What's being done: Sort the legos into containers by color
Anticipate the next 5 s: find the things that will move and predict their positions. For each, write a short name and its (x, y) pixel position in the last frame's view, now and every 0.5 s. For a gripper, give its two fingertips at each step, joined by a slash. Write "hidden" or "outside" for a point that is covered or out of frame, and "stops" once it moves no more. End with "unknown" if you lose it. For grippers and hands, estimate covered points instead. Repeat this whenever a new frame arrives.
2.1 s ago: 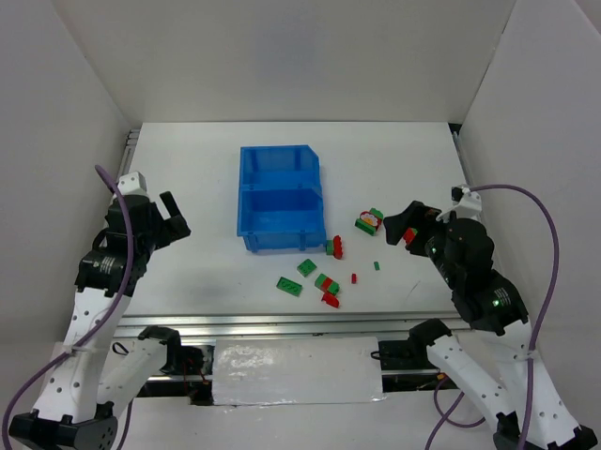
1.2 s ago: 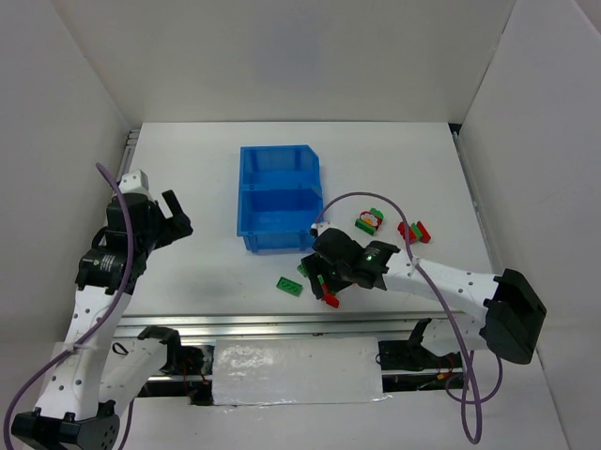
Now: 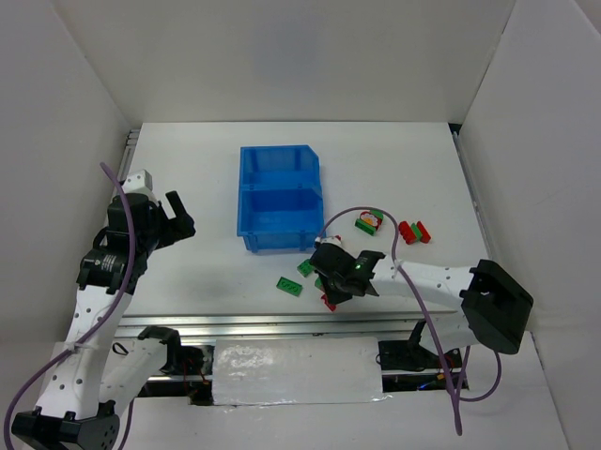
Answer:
small red lego brick: (329, 302) (324, 301) (306, 233) (293, 160) (279, 176) (285, 178) stops
rounded red lego brick: (337, 247) (337, 247) hidden (337, 247) (337, 247) (337, 247) (337, 247) (337, 247) (337, 247) hidden (316, 229)
small square green lego brick: hidden hidden hidden (330, 247) (330, 247) (330, 247) (330, 247) hidden hidden hidden (308, 233)
robot's left gripper: (157, 230)/(190, 219) (157, 230)/(190, 219) (154, 230)/(187, 219) (153, 230)/(187, 219) (153, 230)/(187, 218) (155, 230)/(188, 219) (156, 230)/(189, 219) (159, 229)/(192, 219) (160, 229)/(193, 219) (165, 229)/(198, 219) (262, 220)/(283, 222)
robot's right gripper: (329, 300)/(331, 299) (326, 300)/(327, 299) (311, 217)/(312, 217) (296, 156)/(297, 156) (282, 157)/(309, 156) (332, 225)/(357, 226) (329, 246)/(350, 246) (325, 251)/(346, 251) (328, 252)/(343, 252) (334, 242)/(349, 241) (298, 242)/(313, 239)

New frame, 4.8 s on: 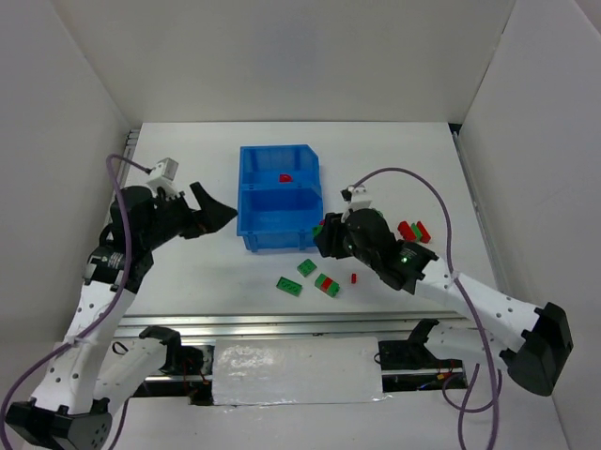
rounded red lego brick: (324, 229) (302, 231) (301, 228) (300, 228) (300, 238) (301, 255) (304, 251) (334, 219) (370, 206) (370, 192) (351, 130)
small square green lego brick: (317, 232) (293, 234) hidden (292, 233) (290, 241) (289, 256) (289, 250) (281, 218) hidden hidden (280, 217)
robot's left gripper: (213, 216)/(237, 211) (273, 223)/(295, 223) (289, 226)/(298, 227) (290, 225)/(299, 226) (287, 232)/(293, 239) (289, 244)/(290, 256) (289, 241)/(291, 253) (275, 205)/(284, 211) (269, 205)/(281, 206) (252, 201)/(282, 198) (165, 164)/(196, 147)
robot's right gripper: (315, 239)/(330, 236) (289, 243)/(304, 239) (289, 240)/(304, 236) (281, 241)/(309, 232) (306, 254)/(317, 234) (298, 261)/(297, 243) (299, 256)/(298, 246) (328, 218)/(333, 212) (364, 202)/(373, 201) (365, 204)/(375, 203) (347, 129)/(355, 130)

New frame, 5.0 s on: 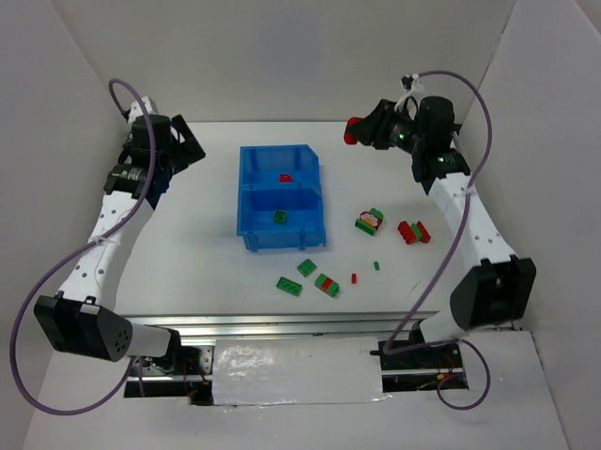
rounded red lego brick: (352, 130) (329, 134) (300, 123) (294, 148) (291, 161) (288, 160) (270, 178) stops
robot's left gripper: (165, 164)/(196, 147) (165, 198)/(196, 184) (171, 212)/(202, 199) (172, 213)/(202, 200) (171, 217)/(201, 203) (170, 218)/(200, 203) (173, 218)/(204, 206) (178, 240)/(210, 231) (194, 239)/(226, 236) stops
robot's right gripper: (347, 129)/(355, 130) (325, 132)/(331, 136) (294, 121)/(303, 125) (283, 148)/(293, 151) (286, 157)/(296, 159) (276, 150)/(299, 154) (319, 150)/(346, 157) (385, 204)/(412, 218) (375, 210)/(402, 223) (357, 210)/(384, 223) (358, 216)/(383, 227)

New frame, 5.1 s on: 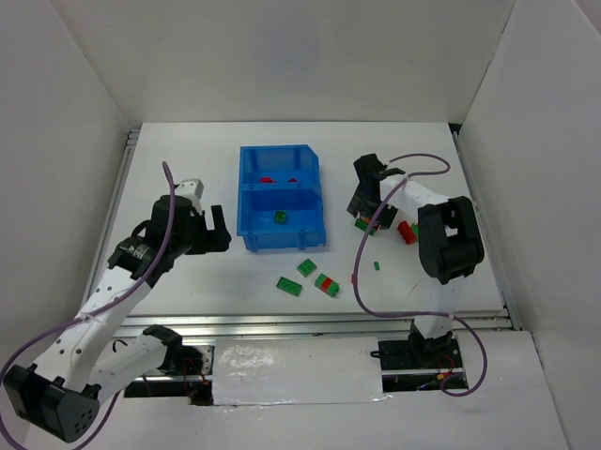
red lego with flower print: (370, 220) (372, 218) (331, 228) (294, 239) (286, 253) (293, 246) (295, 242) (291, 236) (292, 246) (291, 250) (298, 239)
chunky green lego brick: hidden hidden hidden (292, 227) (281, 242) (290, 234) (290, 229) (283, 221) (284, 231) (284, 234) (290, 224)
flat green lego plate: (365, 227) (366, 226) (330, 239) (299, 252) (294, 264) (299, 258) (301, 253) (299, 244) (300, 256) (298, 261) (305, 249)
robot's left gripper: (197, 238)/(229, 237) (195, 237)/(228, 236) (206, 226)/(237, 223) (240, 213)/(263, 210) (274, 235)/(291, 235) (291, 242)/(299, 242) (292, 238)/(300, 238) (288, 228)/(293, 233) (292, 236)/(293, 244) (292, 239)/(292, 248) (297, 238)/(300, 247)
robot's right gripper: (358, 217)/(382, 227) (361, 218)/(380, 225) (325, 217)/(347, 216) (287, 251)/(304, 232) (281, 263)/(297, 242) (287, 258)/(303, 237) (288, 259)/(311, 231) (303, 257)/(313, 233) (296, 250)/(299, 232) (296, 245)/(297, 235) (314, 250)/(314, 239)

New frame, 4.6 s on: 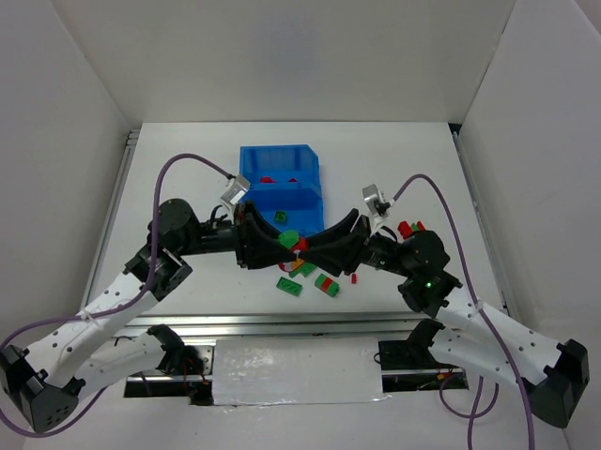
red lego with flower print: (294, 255) (299, 233) (303, 217) (304, 217) (301, 220) (300, 219) (299, 217) (303, 215) (305, 214) (314, 210) (320, 211)
chunky green lego brick: (288, 239) (290, 218) (291, 203) (292, 202) (292, 204) (289, 203) (288, 201) (293, 200) (287, 216) (273, 258) (274, 266)
flat green lego plate: (300, 265) (306, 242) (311, 227) (311, 227) (310, 231) (307, 230) (306, 229) (310, 225) (312, 224) (320, 220) (326, 220)
robot's left gripper: (293, 243)/(294, 253) (294, 226)/(298, 234) (298, 205)/(303, 211) (302, 209)/(304, 216) (302, 210)/(303, 218) (299, 209)/(301, 217) (298, 208)/(301, 215) (300, 204)/(303, 209) (300, 202)/(303, 207) (292, 181)/(292, 181) (239, 182)/(261, 179)
robot's right gripper: (300, 251)/(301, 240) (321, 243)/(322, 238) (321, 239)/(323, 220) (316, 229)/(314, 210) (306, 218)/(304, 206) (305, 217)/(303, 209) (303, 216)/(302, 208) (309, 213)/(308, 206) (309, 212)/(308, 205) (316, 208)/(316, 202) (333, 195)/(339, 193)

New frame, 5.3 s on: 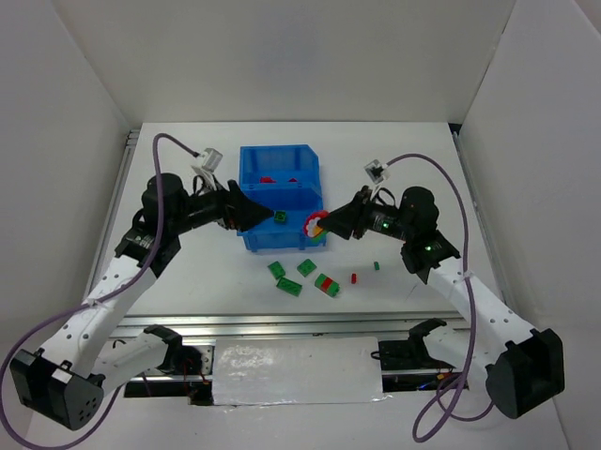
red lego with flower print: (316, 224) (298, 239) (297, 239) (298, 238) (299, 235) (287, 176) hidden hidden hidden hidden hidden
flat green lego plate: (322, 233) (308, 249) (307, 246) (307, 245) (311, 245) (337, 225) (360, 224) (361, 232) stops
robot's left gripper: (255, 205)/(273, 212) (295, 239)/(297, 256) (299, 239)/(301, 247) (299, 237)/(300, 245) (300, 236)/(301, 244) (287, 180)/(296, 183) (268, 160)/(280, 159) (264, 163)/(276, 163) stops
robot's right gripper: (318, 222)/(322, 218) (301, 240)/(301, 232) (299, 248)/(300, 227) (308, 245)/(306, 232) (314, 244)/(313, 235) (337, 226)/(340, 220) (361, 220)/(368, 219) (362, 227)/(369, 227) (359, 232)/(366, 231) stops

